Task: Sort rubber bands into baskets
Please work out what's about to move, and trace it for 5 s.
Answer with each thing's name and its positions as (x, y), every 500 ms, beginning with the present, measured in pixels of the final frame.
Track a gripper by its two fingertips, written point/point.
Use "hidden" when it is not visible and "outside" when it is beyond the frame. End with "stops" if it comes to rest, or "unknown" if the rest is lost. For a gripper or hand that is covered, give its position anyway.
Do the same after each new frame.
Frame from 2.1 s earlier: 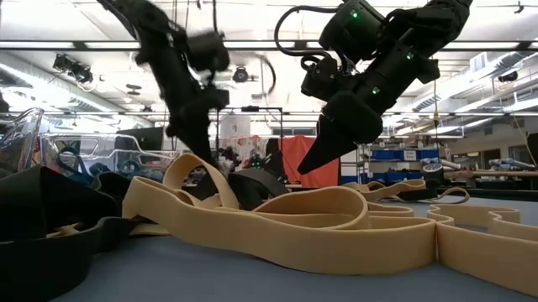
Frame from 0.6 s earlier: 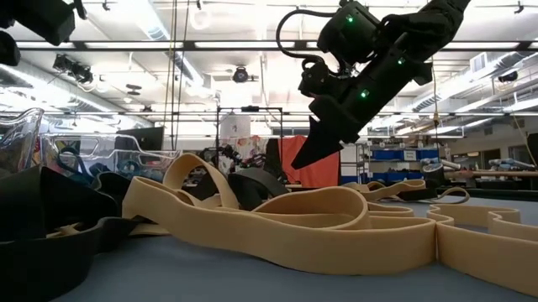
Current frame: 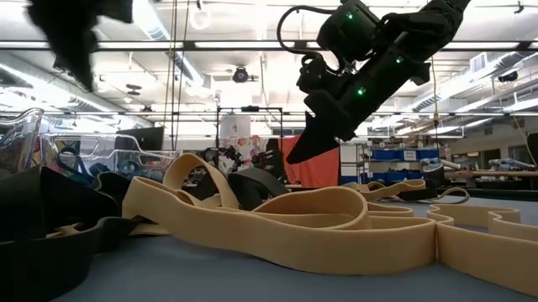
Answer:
black rubber band: hidden hidden hidden hidden hidden hidden hidden (205, 111) (114, 97) (29, 85) hidden
robot's left gripper: (90, 92)/(88, 86) (215, 93)/(219, 89) (247, 146)/(254, 145) (249, 170)/(256, 170) (250, 178)/(258, 178) (246, 188)/(253, 189) (243, 164)/(243, 164) (205, 113)/(205, 113) (115, 98)/(115, 97) (2, 77)/(1, 76) outside
robot's right gripper: (289, 162)/(295, 162) (291, 164)/(296, 164) (297, 170)/(302, 169) (298, 171)/(303, 170) stops

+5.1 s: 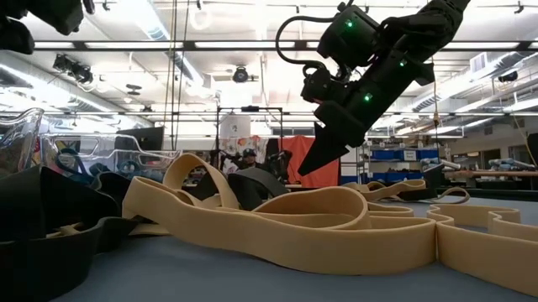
black rubber band: hidden hidden hidden hidden hidden hidden (222, 143) (144, 118) (47, 85) hidden hidden
robot's left gripper: outside (72, 96)/(66, 90) (183, 107)/(183, 104) (227, 158)/(232, 162) (233, 177)/(237, 181) (236, 188)/(236, 189) (231, 154)/(231, 154) (148, 120)/(148, 120) (25, 84)/(25, 84) outside outside

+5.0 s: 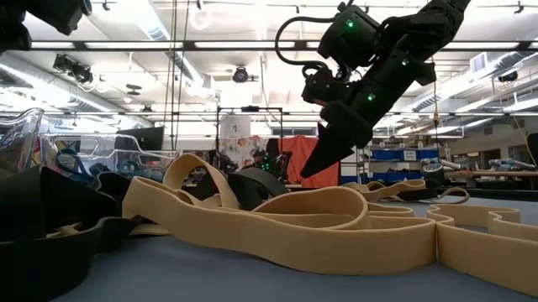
black rubber band: hidden hidden hidden hidden hidden hidden hidden hidden (265, 155) (208, 138) (151, 120)
robot's left gripper: outside outside (8, 88)/outside (182, 92)/(186, 92) (248, 126)/(258, 122) (265, 175)/(276, 176) (256, 186)/(267, 188) (254, 194)/(261, 196) (256, 171)/(256, 171) (225, 122)/(225, 122) (64, 98)/(64, 97)
robot's right gripper: (304, 176)/(306, 175) (303, 176)/(306, 174) (301, 174)/(305, 173) (302, 175)/(305, 174) (311, 182)/(313, 180) (316, 186)/(318, 183) (319, 188)/(321, 184) (320, 188)/(321, 185) (322, 189)/(323, 186) (323, 190)/(324, 187) (304, 176)/(306, 177)

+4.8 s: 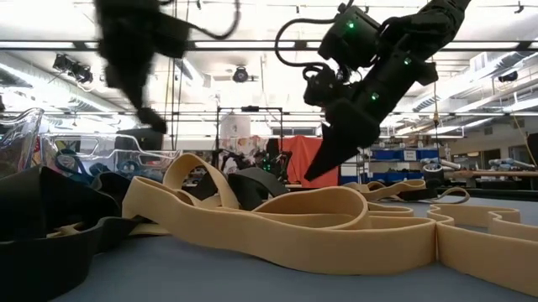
robot's left gripper: (140, 113)/(141, 113) outside outside outside (110, 83)/(105, 78) (183, 106)/(183, 104) (228, 111)/(230, 107) (243, 122)/(248, 119) (263, 127)/(270, 123) (272, 133)/(279, 127) (279, 123)/(283, 116)
robot's right gripper: (307, 179)/(309, 179) (304, 177)/(306, 177) (311, 182)/(313, 182) (331, 183)/(331, 184) (363, 168)/(368, 165) (366, 170)/(373, 169) (367, 181)/(375, 180) (369, 189)/(373, 189) (327, 173)/(328, 174) (285, 128)/(285, 128) (279, 116)/(279, 116)

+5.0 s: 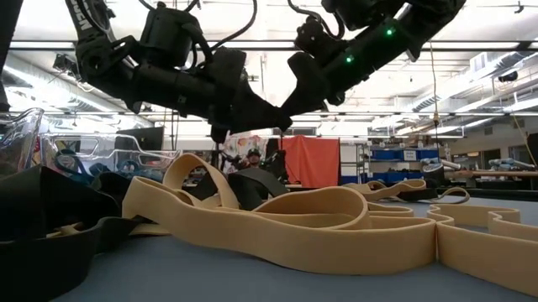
black rubber band: (283, 120) (284, 116) (248, 101) (212, 85) (127, 89) (42, 87) hidden hidden hidden hidden hidden
robot's left gripper: (279, 123)/(283, 116) (283, 114)/(283, 114) (269, 104)/(269, 104) (223, 79)/(223, 79) (118, 80)/(118, 80) (32, 70)/(32, 70) outside outside (83, 77)/(76, 64) (138, 87)/(136, 77) (170, 103)/(169, 93)
robot's right gripper: (279, 116)/(279, 116) (277, 116)/(279, 116) (297, 124)/(302, 125) (344, 134)/(344, 138) (379, 156)/(378, 156) (374, 155)/(374, 155) (365, 153)/(366, 151) (369, 155)/(370, 154) (390, 188)/(397, 185) (401, 186)/(407, 185) (399, 187)/(403, 187)

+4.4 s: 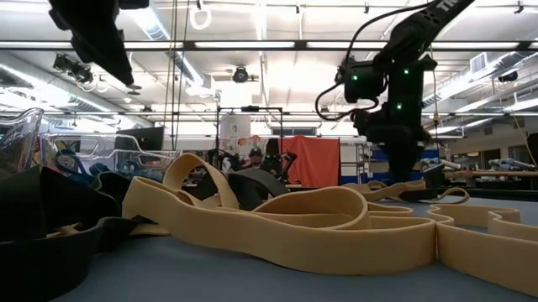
black rubber band: hidden hidden hidden (354, 167) (324, 127) (308, 103) (304, 92) (294, 90) (245, 88) (145, 76) (30, 112)
robot's left gripper: (132, 84)/(130, 73) (166, 98)/(165, 89) (200, 99)/(201, 89) (236, 86)/(240, 78) (265, 92)/(271, 89) (289, 95)/(295, 92) (292, 98)/(296, 95) (295, 95)/(295, 94) (251, 84)/(251, 84) (159, 67)/(159, 67) (19, 115)/(18, 115)
robot's right gripper: (399, 184)/(405, 182) (399, 187)/(403, 187) (398, 187)/(398, 187) (349, 165)/(349, 165) (331, 123)/(331, 123) (312, 98)/(312, 98) (312, 84)/(312, 84) (304, 86)/(302, 87) (330, 144)/(330, 147) (372, 169)/(376, 166) (377, 170)/(383, 167)

